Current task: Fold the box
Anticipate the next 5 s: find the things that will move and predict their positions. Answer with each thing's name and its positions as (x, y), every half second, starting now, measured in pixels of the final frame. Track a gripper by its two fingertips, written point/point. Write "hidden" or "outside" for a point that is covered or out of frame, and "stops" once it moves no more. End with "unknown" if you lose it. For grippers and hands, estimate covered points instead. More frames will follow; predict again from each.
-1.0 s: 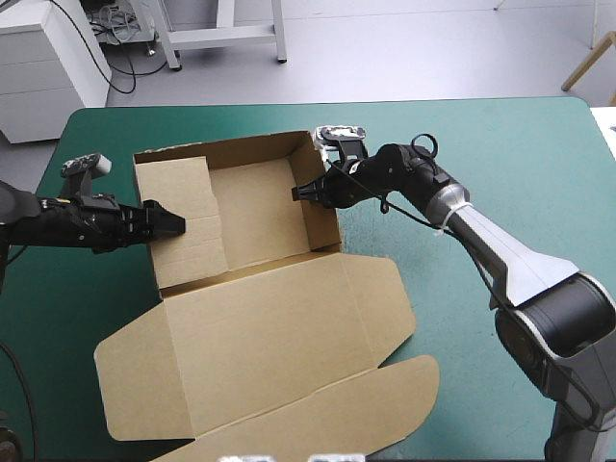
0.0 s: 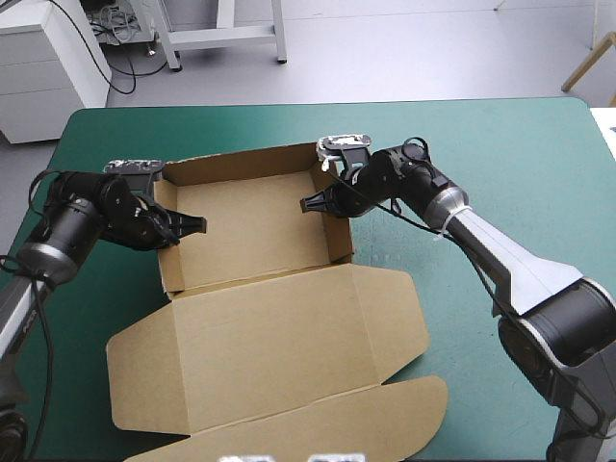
brown cardboard box: (275, 311) (323, 315) (322, 322) (319, 321) (318, 320) (318, 320) (318, 320) (318, 320) (324, 319) (369, 305) (414, 292)
left gripper: (176, 243)/(167, 243) (238, 231)/(230, 230) (245, 239)/(237, 238) (265, 232)/(224, 228) (256, 178)/(212, 170) (224, 112)/(196, 98) (173, 163)/(149, 140) (142, 328)/(123, 298) (131, 416)/(112, 384) (133, 427)/(113, 394) (134, 437)/(115, 404)
right gripper: (330, 215)/(338, 216) (396, 221)/(403, 221) (395, 234)/(404, 234) (385, 228)/(418, 225) (379, 200)/(419, 196) (384, 191)/(424, 188) (387, 196)/(427, 192) (385, 214)/(425, 210) (380, 238)/(418, 236) (432, 222)/(458, 220) (484, 205)/(499, 204)

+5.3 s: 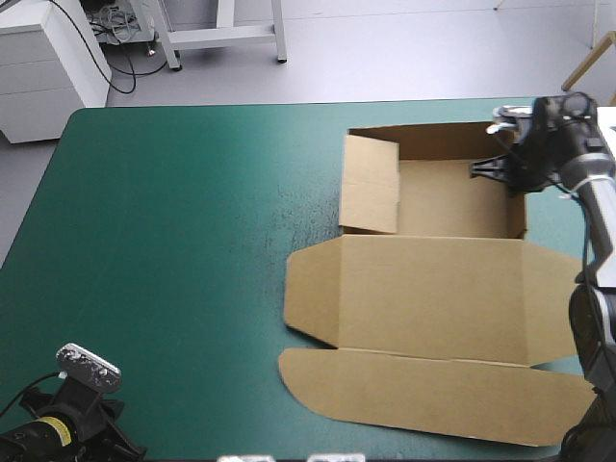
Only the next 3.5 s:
brown cardboard box: (437, 285) (495, 283) (553, 282) (557, 275) stops
right gripper: (511, 196)/(520, 196) outside outside outside (544, 265)/(596, 262) (534, 339)/(584, 329) (523, 372)/(570, 360) (516, 378)/(562, 369)

